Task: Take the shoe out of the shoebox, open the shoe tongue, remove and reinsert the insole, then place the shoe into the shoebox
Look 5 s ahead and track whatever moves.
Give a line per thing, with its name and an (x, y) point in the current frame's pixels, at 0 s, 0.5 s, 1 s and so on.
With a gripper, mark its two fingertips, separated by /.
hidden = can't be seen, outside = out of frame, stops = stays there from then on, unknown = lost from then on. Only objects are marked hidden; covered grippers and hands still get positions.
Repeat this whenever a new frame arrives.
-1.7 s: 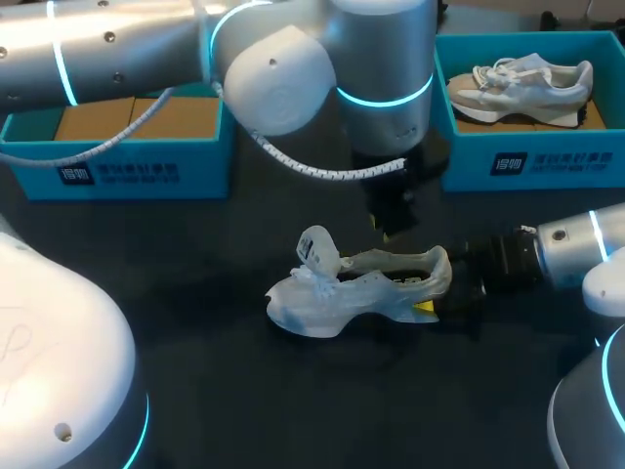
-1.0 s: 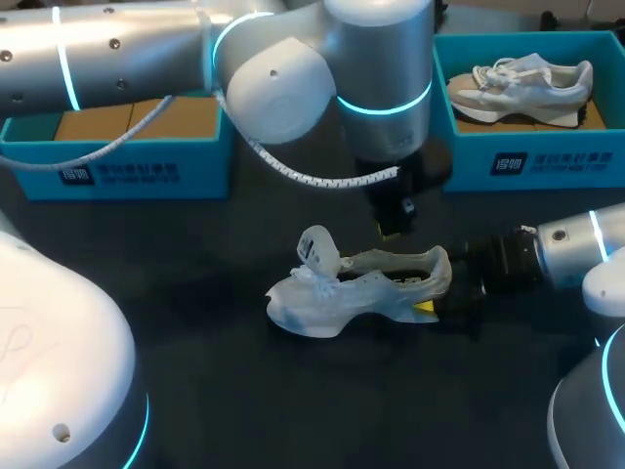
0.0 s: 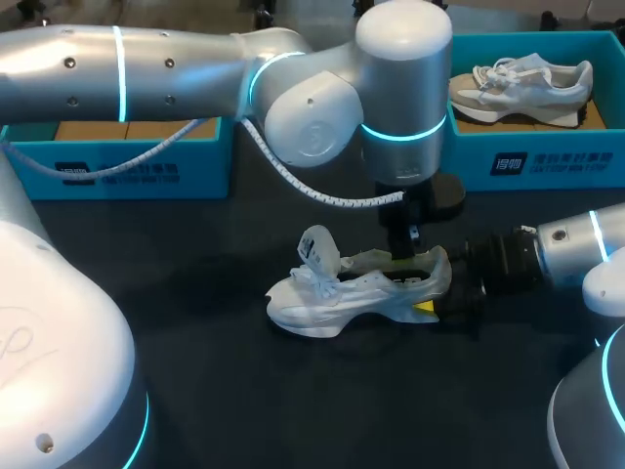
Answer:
blue and black insole: (361, 291) (361, 291) (361, 291) (361, 291) (361, 291) (361, 291) (361, 291) (362, 287) (363, 283) (364, 280) (367, 275)
robot's left gripper: (399, 262)/(399, 262) (398, 266)/(398, 267) (393, 279)/(394, 280) (388, 289)/(388, 290) (386, 285)/(385, 303) (386, 283)/(385, 303) (384, 289)/(383, 295) (382, 285)/(382, 289) (380, 273)/(380, 276) (377, 258)/(377, 259) (381, 249)/(381, 250)

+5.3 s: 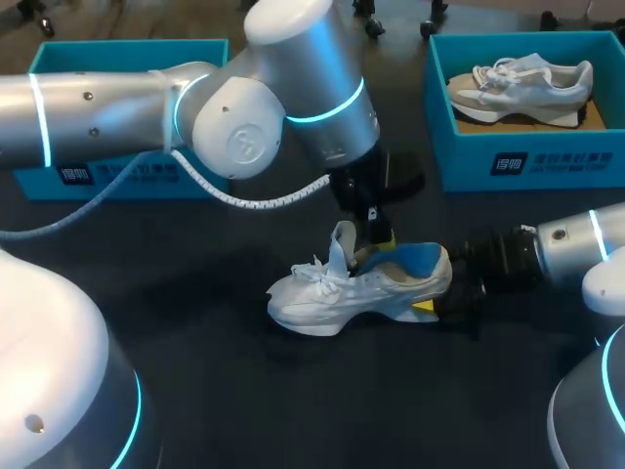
blue and black insole: (368, 273) (371, 266) (377, 273) (377, 272) (377, 272) (379, 270) (382, 267) (400, 247) (422, 213) (457, 179) (467, 171)
robot's left gripper: (389, 247)/(389, 247) (383, 246)/(383, 246) (390, 247)/(390, 253) (399, 235)/(395, 271) (398, 241)/(397, 275) (405, 250)/(405, 273) (410, 259)/(410, 266) (427, 237)/(428, 239) (451, 195)/(451, 198) (483, 155)/(484, 157) (493, 146)/(494, 149)

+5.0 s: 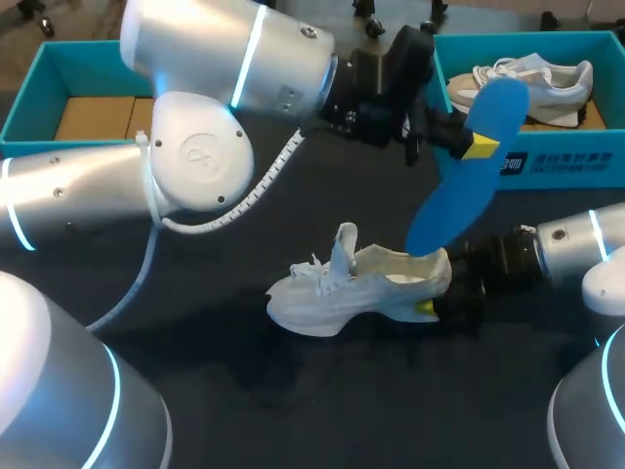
blue and black insole: (467, 171) (466, 167) (464, 162) (458, 169) (449, 191) (436, 208) (430, 210) stops
robot's left gripper: (493, 146)/(494, 149) (494, 141)/(495, 144) (487, 104)/(487, 104) (485, 105)/(486, 103) (471, 123)/(472, 121) (456, 145)/(456, 144) (445, 145)/(445, 144) stops
robot's right gripper: (414, 307)/(413, 272) (414, 307)/(413, 272) (414, 307)/(413, 272) (414, 307)/(413, 272) (414, 307)/(413, 272) (414, 307)/(413, 272) (414, 307)/(413, 272) (415, 312)/(413, 270) (421, 313)/(419, 271) (434, 308)/(432, 264) (437, 296)/(435, 250)

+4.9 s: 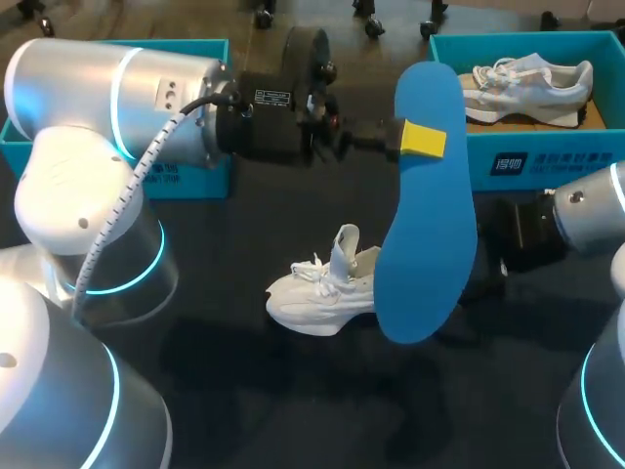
robot's right gripper: (437, 298)/(435, 252) (440, 292)/(437, 246) (438, 290)/(435, 245) (451, 280)/(446, 233) (452, 276)/(446, 230) (438, 278)/(434, 233) (430, 281)/(425, 238) (430, 282)/(426, 239) (408, 269)/(406, 228) (387, 275)/(390, 234) (391, 272)/(392, 259)

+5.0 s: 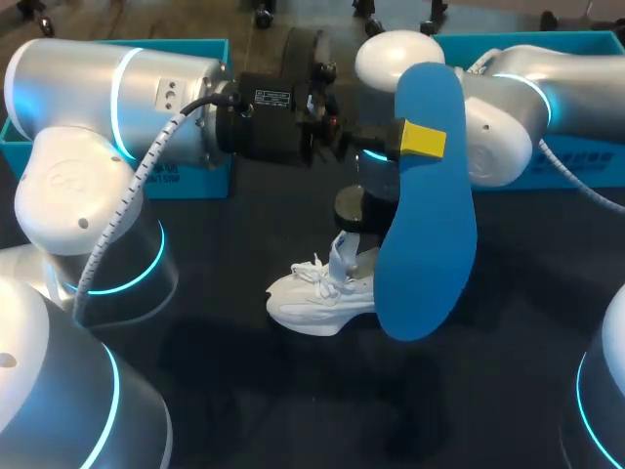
white sneaker: (357, 290) (355, 283) (358, 252) (355, 238) (351, 239) (348, 244) (345, 249) (345, 261) (346, 274) stops
robot's right gripper: (391, 272)/(392, 259) (391, 267)/(391, 265) (394, 251)/(395, 250) (379, 239)/(381, 239) (368, 245)/(370, 245) (369, 247)/(371, 246) (362, 260)/(364, 261) (365, 281)/(367, 281) (364, 296)/(372, 297) (343, 278)/(381, 284) (366, 257)/(400, 271)

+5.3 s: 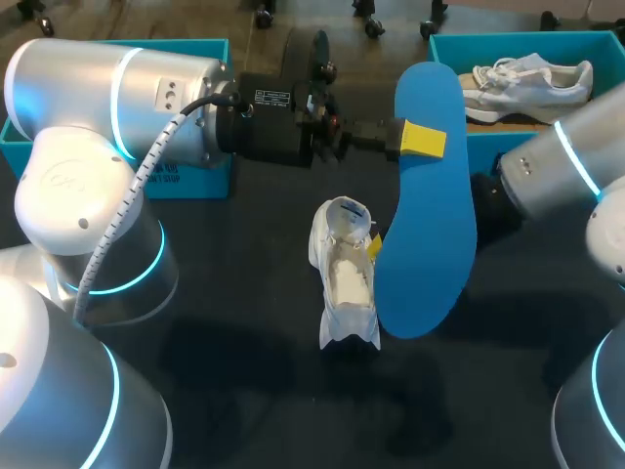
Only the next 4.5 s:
blue and black insole: (428, 206) (428, 206) (428, 206) (428, 206) (411, 184) (396, 173) (389, 170) (387, 173) (375, 166) (330, 187)
robot's left gripper: (445, 147)/(445, 145) (445, 147)/(445, 145) (445, 147)/(445, 145) (445, 147)/(445, 145) (424, 152)/(424, 153) (405, 159)/(404, 162) (395, 167)/(394, 171) (393, 170)/(393, 174) (382, 168)/(381, 172) (332, 192)/(332, 195)
robot's right gripper: (370, 259)/(403, 273) (380, 212)/(399, 235) (405, 169)/(413, 206) (409, 165)/(410, 203) stops

